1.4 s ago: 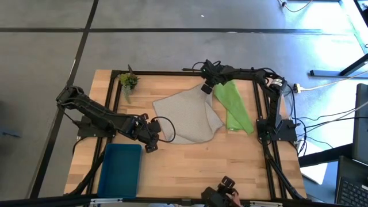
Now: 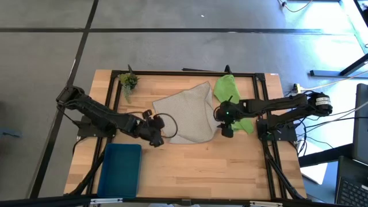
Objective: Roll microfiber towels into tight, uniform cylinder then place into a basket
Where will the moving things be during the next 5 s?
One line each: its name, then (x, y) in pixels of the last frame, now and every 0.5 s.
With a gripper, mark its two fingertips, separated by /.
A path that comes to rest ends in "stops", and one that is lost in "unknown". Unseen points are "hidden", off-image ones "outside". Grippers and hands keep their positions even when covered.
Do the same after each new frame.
grey microfiber towel: (188, 114) (185, 116) (181, 118) stops
robot's left gripper: (165, 126)/(165, 126) (175, 123)/(175, 123) (166, 130)/(166, 130) (161, 130)/(161, 130) (169, 126)/(169, 126) (170, 127)/(170, 127) (169, 128)/(169, 128) (168, 128)/(168, 128) stops

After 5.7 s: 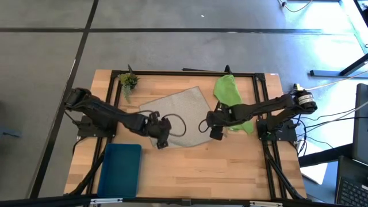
robot's left gripper: (168, 131)/(168, 131) (164, 144)/(164, 144) (164, 138)/(165, 142) (159, 140)/(161, 144) (157, 138)/(159, 141) (157, 142)/(159, 144) (159, 140)/(161, 142) (160, 142)/(160, 142) stops

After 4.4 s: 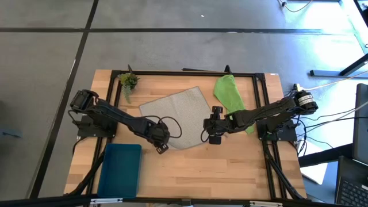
robot's left gripper: (160, 140)/(162, 142) (162, 143)/(162, 144) (162, 142)/(162, 142) (164, 140)/(164, 140) (164, 141)/(164, 141) (166, 140)/(166, 142) (167, 141)/(167, 143) (171, 142)/(170, 144) (170, 146)/(170, 147) (172, 142)/(171, 143) (172, 143)/(172, 143)
robot's right gripper: (206, 127)/(207, 121) (206, 127)/(207, 121) (206, 128)/(207, 121) (208, 136)/(207, 130) (206, 137)/(205, 131) stops

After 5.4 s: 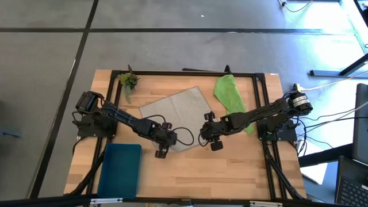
robot's left gripper: (172, 143)/(172, 146) (171, 147)/(170, 150) (171, 147)/(171, 149) (172, 147)/(171, 149) (171, 150)/(169, 152) (169, 153)/(168, 155) (167, 154)/(166, 155) (166, 154)/(166, 154) (169, 151)/(169, 151) (171, 150)/(171, 150) (163, 149)/(163, 149)
robot's right gripper: (204, 136)/(203, 130) (204, 136)/(203, 130) (204, 136)/(203, 130) (204, 136)/(203, 130) (204, 136)/(203, 130) (204, 136)/(203, 130) (204, 136)/(203, 130) (204, 136)/(203, 130) (205, 136)/(204, 130) (211, 140)/(210, 134) (215, 137)/(215, 132)

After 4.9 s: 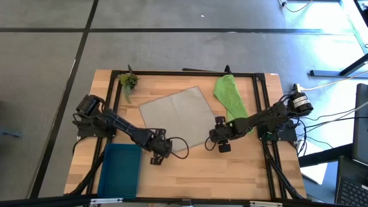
grey microfiber towel: (179, 121) (178, 121) (178, 121) (178, 120) (176, 117) (174, 113) (174, 110) (174, 108) stops
robot's left gripper: (165, 149)/(165, 149) (162, 150)/(162, 150) (162, 150)/(162, 150) (163, 149)/(163, 149) (160, 138)/(160, 138) (153, 127)/(153, 127) (147, 117)/(147, 117) (143, 109)/(143, 109) (144, 104)/(144, 104) (142, 101)/(142, 101) (141, 99)/(143, 101)
robot's right gripper: (215, 138)/(215, 132) (216, 136)/(215, 130) (217, 135)/(217, 134) (214, 134)/(214, 134) (212, 121)/(212, 121) (207, 104)/(207, 104) (203, 94)/(203, 94) (199, 90)/(199, 90) stops

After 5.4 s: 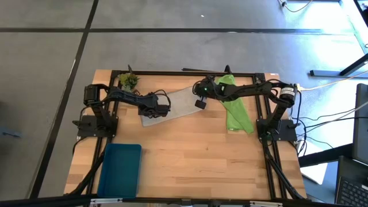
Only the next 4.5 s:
grey microfiber towel: (173, 106) (173, 106) (173, 108) (173, 111) (174, 116) (175, 119) (176, 120) (178, 122) (179, 123) (181, 125)
robot's left gripper: (140, 99)/(142, 101) (140, 100)/(142, 102) (148, 107)/(150, 110) (151, 117)/(153, 119) (157, 130)/(159, 133) (163, 130)/(165, 132) (157, 124)/(159, 127) (157, 129)/(159, 131) (159, 135)/(161, 137) (167, 142)/(168, 145)
robot's right gripper: (196, 91)/(196, 90) (196, 90)/(197, 87) (195, 104)/(196, 100) (195, 105)/(196, 101) (195, 105)/(196, 101) (193, 103)/(194, 99) (192, 108)/(193, 104) (191, 111)/(192, 107) (192, 107)/(194, 103) (193, 100)/(195, 96)

